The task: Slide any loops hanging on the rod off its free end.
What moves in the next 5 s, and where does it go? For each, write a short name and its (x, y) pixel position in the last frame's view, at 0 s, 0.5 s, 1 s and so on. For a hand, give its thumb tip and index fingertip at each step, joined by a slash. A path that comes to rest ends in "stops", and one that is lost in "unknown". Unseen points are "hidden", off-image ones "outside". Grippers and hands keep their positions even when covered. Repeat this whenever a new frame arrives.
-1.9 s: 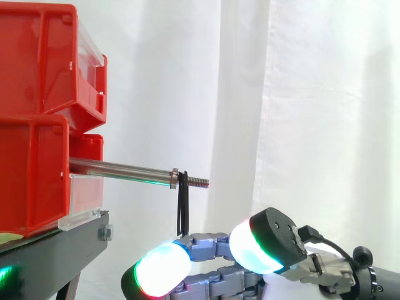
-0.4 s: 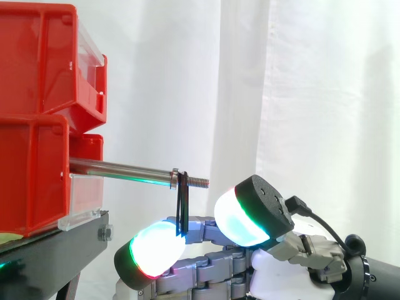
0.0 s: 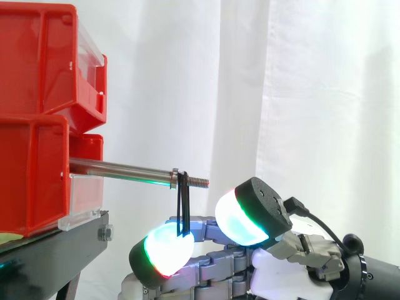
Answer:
black rectangular loop: (181, 204) (186, 204) (186, 201) (180, 197) (176, 194) (174, 193) (172, 192) (173, 191) (173, 185) (174, 199) (173, 199)
black rectangular loop: (184, 204) (189, 204) (190, 202) (190, 201) (189, 199) (188, 197) (187, 197) (190, 197) (195, 189) (218, 203) (243, 192)
black rectangular loop: (186, 204) (191, 204) (193, 203) (194, 203) (193, 201) (192, 199) (191, 198) (194, 197) (201, 189) (225, 203) (251, 188)
five-fingered robot hand: (223, 226)/(186, 234) (223, 224)/(194, 231) (221, 221)/(198, 227) (216, 224)/(195, 226) (211, 225)/(195, 224) (206, 223)/(196, 222) (201, 222)/(196, 221) (204, 223)/(200, 219) (221, 211)/(215, 207) (247, 228)/(242, 226) (274, 210)/(268, 209)

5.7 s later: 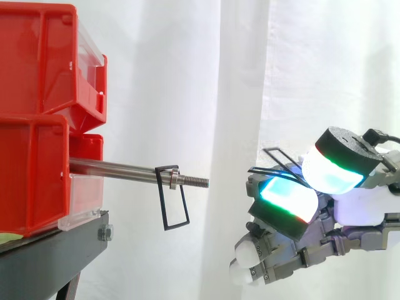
black rectangular loop: (279, 177) (279, 176) (280, 176) (281, 176) (280, 178) (280, 181) (279, 183) (278, 185) (278, 185) (279, 190) (280, 200)
black rectangular loop: (287, 167) (290, 165) (291, 170) (290, 173) (299, 176) (310, 196) (314, 205) (315, 204) (317, 201) (319, 202) (320, 205)
five-fingered robot hand: (312, 184)/(304, 187) (313, 184)/(304, 186) (314, 181)/(304, 185) (305, 173)/(303, 185) (310, 178)/(304, 184) (316, 183)/(304, 184) (311, 178)/(304, 184) (307, 174)/(304, 184) (305, 173)/(304, 183) (306, 174)/(305, 185) (308, 179)/(306, 188)

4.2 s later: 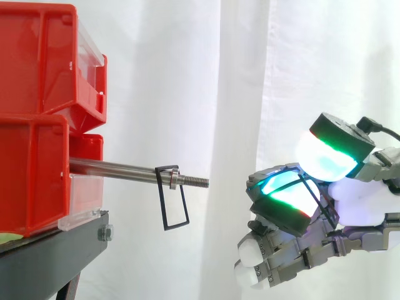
black rectangular loop: (277, 185) (279, 194) (281, 203) (283, 213) (287, 219) (290, 243) hidden hidden hidden hidden hidden
black rectangular loop: (318, 199) (319, 203) (320, 207) (322, 212) (327, 217) (331, 211) (333, 201) (331, 212) (329, 208) (331, 208) (333, 209)
five-fingered robot hand: (304, 172)/(304, 182) (307, 176)/(305, 186) (309, 180)/(306, 189) (310, 185)/(308, 193) (312, 190)/(313, 197) (313, 192)/(316, 198) (309, 189)/(318, 199) (313, 189)/(317, 194) stops

